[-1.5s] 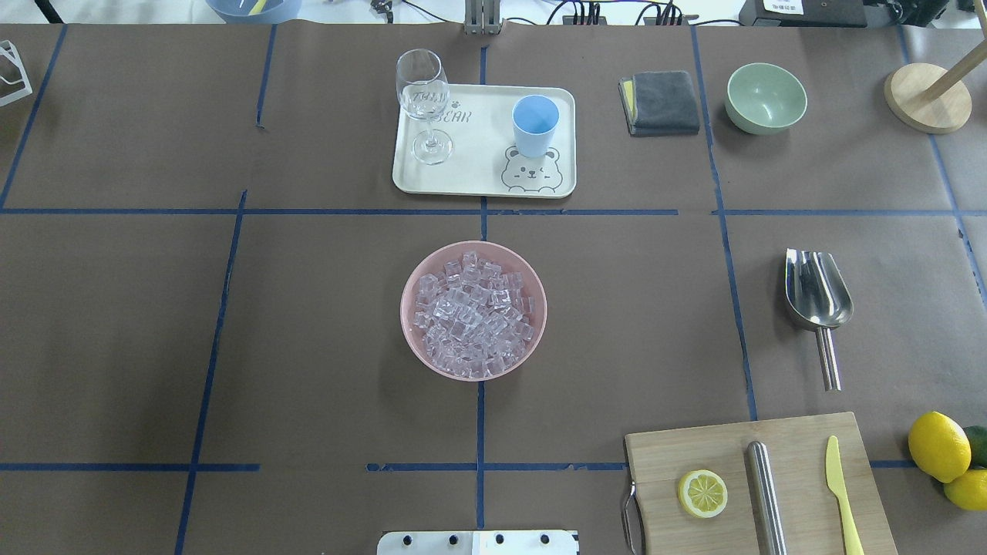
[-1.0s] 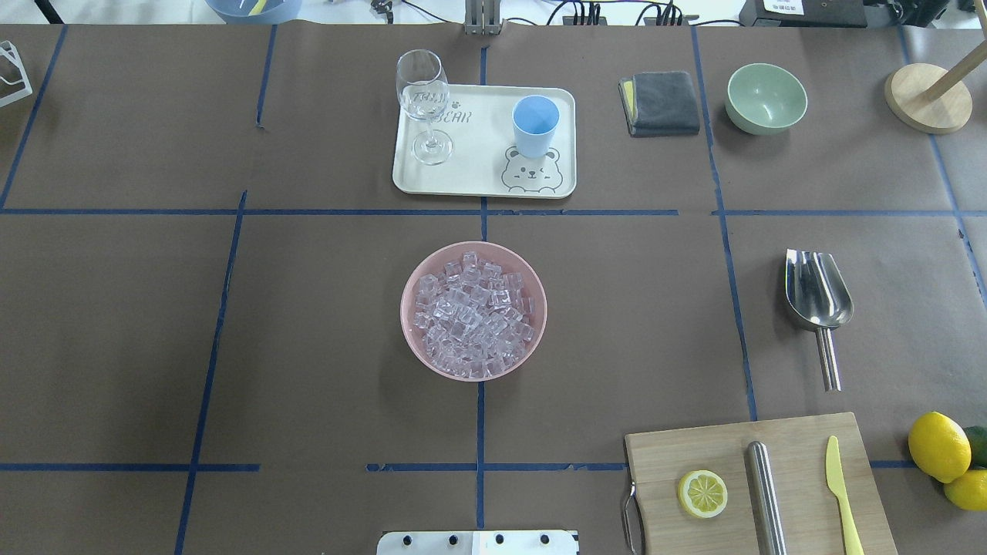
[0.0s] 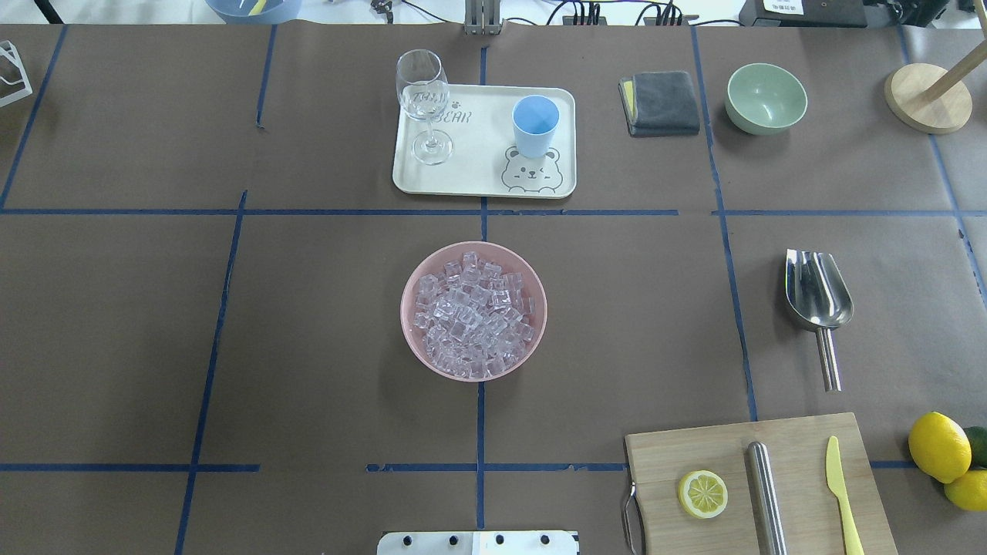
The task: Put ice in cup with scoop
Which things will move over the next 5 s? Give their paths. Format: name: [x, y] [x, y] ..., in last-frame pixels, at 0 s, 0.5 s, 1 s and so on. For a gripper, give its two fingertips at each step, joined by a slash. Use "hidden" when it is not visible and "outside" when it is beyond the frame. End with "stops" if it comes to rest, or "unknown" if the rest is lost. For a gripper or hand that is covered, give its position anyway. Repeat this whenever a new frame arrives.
metal scoop: [820, 302] [820, 302] [820, 302] [820, 302] [820, 302] [820, 302] [820, 302] [810, 301] [781, 286] [692, 295] [608, 304]
robot's left gripper: outside [203, 241]/[224, 282] [337, 283]/[348, 330] [355, 277]/[365, 327] stops
robot's right gripper: outside [983, 246]/outside [920, 261]/[961, 252] [862, 275]/[908, 272] [810, 320]/[864, 318] [807, 358]/[864, 357] [797, 370]/[854, 367] [808, 367]/[825, 366] [786, 357]/[800, 356] [713, 375]/[726, 371] [621, 377]/[635, 368]

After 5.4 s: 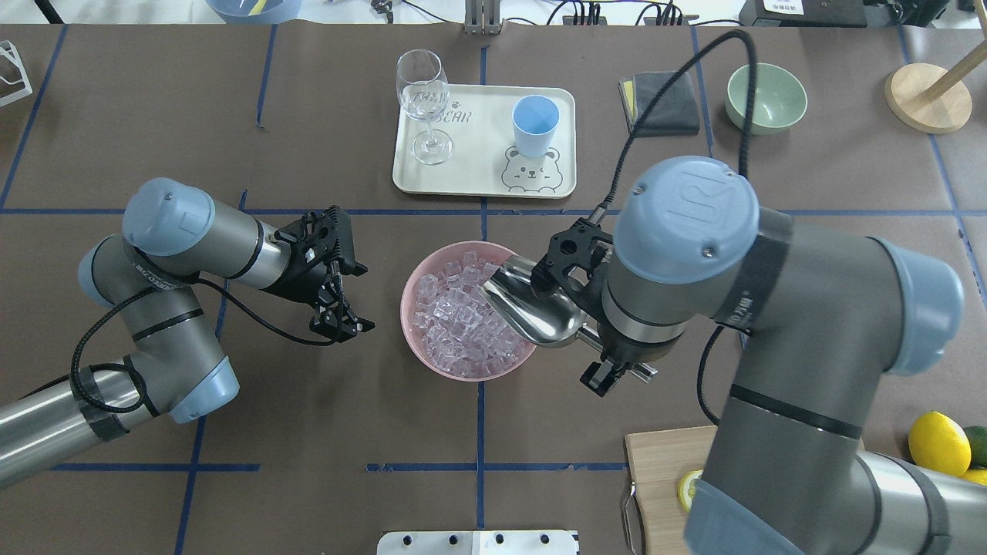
metal scoop: [547, 310] [536, 311] [531, 305] [530, 301] [520, 303] [512, 307] [503, 312] [496, 314] [492, 313] [485, 312] [482, 310]
pink bowl of ice: [473, 310] [473, 310] [473, 310] [473, 310] [473, 310] [472, 310] [470, 310] [468, 310] [467, 310] [462, 310] [453, 309]
clear ice cubes: [466, 308] [466, 308] hidden hidden [465, 308] [463, 309] [460, 310] [457, 310] [455, 310] [451, 308] [442, 304]
robot's right gripper: [613, 371]/[624, 357] [621, 347]/[627, 331] [608, 307]/[611, 290] [616, 298]/[619, 280] [604, 309]/[607, 292] [588, 322]/[591, 305] [586, 332]/[588, 316] [586, 342]/[588, 327] [579, 343]/[582, 329] [566, 340]/[570, 327] [553, 343]/[557, 330]

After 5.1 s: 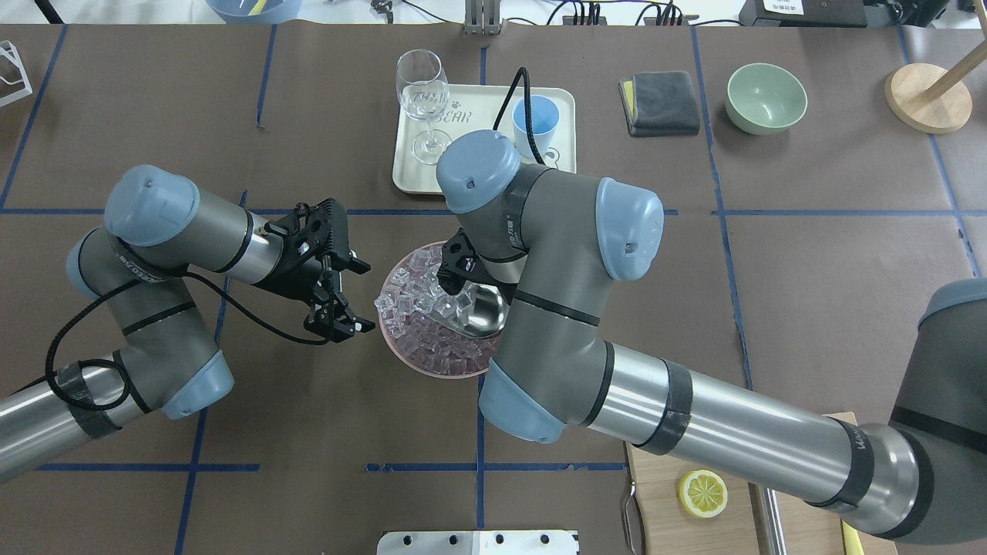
metal scoop: [481, 310] [482, 306] [485, 301] [489, 297] [506, 269] [527, 230] [552, 148] [586, 114] [599, 107] stops
clear ice cubes: [441, 304] [441, 300] [443, 293] [451, 287] [471, 257] [496, 217] [527, 132] [558, 102] [565, 103] [568, 108] [563, 113]
robot's left gripper: [364, 276]/[366, 329] [364, 274]/[366, 327] [362, 271]/[364, 323] [354, 270]/[356, 323] [351, 270]/[353, 323] [351, 270]/[353, 323] [349, 271]/[351, 324] [346, 273]/[348, 325] stops
robot's right gripper: [553, 344]/[557, 331] [552, 350]/[557, 337] [550, 343]/[555, 330] [559, 344]/[564, 331] [567, 343]/[573, 331] [585, 304]/[592, 293] [606, 215]/[615, 207] [633, 169]/[643, 161] [656, 156]/[666, 147] [671, 147]/[680, 137] [675, 131]/[683, 120]

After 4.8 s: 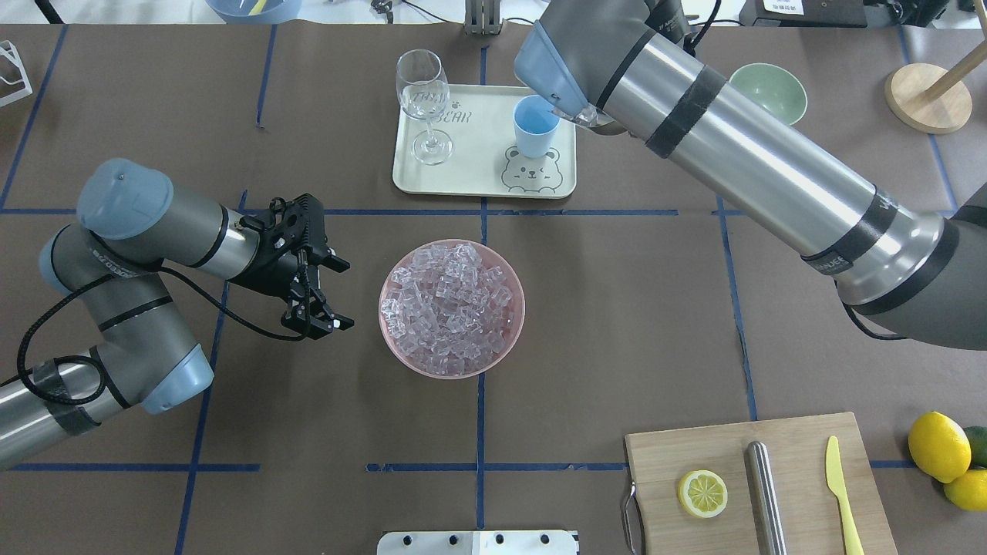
metal scoop: [605, 103] [606, 100] [607, 96] [620, 111] [721, 159] [782, 195] [837, 228] [836, 247] [835, 262] [835, 276] [833, 281]
clear ice cubes: [569, 111] [554, 115] [540, 119] stops
robot's left gripper: [343, 275]/[345, 326] [340, 277]/[342, 329] [340, 277]/[342, 329] [340, 277]/[342, 329] [339, 275]/[341, 326] [334, 270]/[337, 321] [292, 249]/[299, 298] [187, 216]/[208, 263] [65, 196]/[100, 242] outside outside
robot's right gripper: [673, 138]/[681, 128] [677, 118]/[685, 106] [692, 111]/[698, 98] [704, 145]/[710, 133] [777, 224]/[789, 214] [827, 285]/[842, 280] [845, 306]/[859, 304] [836, 320]/[850, 319] [839, 340]/[853, 339] [837, 346]/[851, 345] [819, 338]/[872, 333]

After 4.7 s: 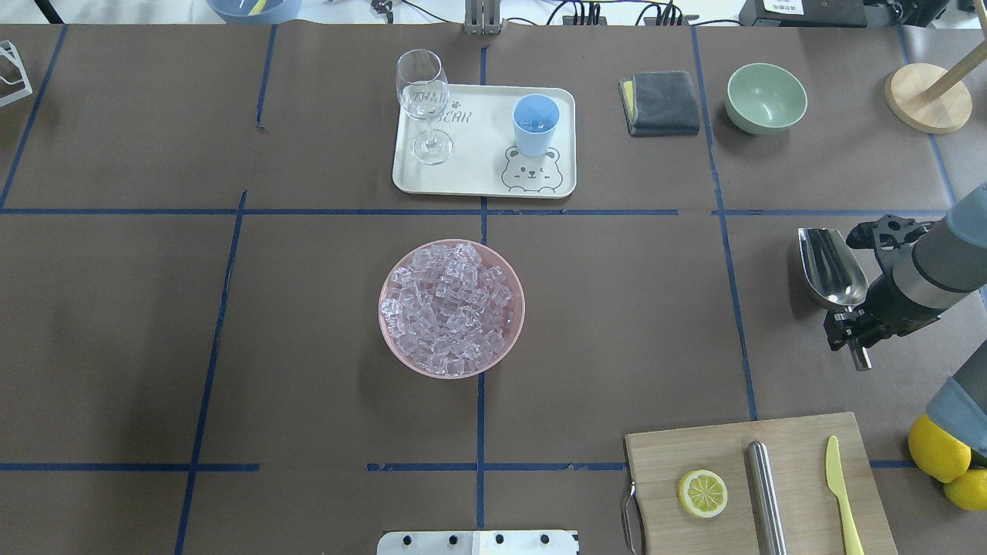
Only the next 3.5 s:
robot's right gripper: [833, 346]/[855, 344] [823, 323]/[882, 319] [911, 252]/[973, 251] outside outside outside outside outside

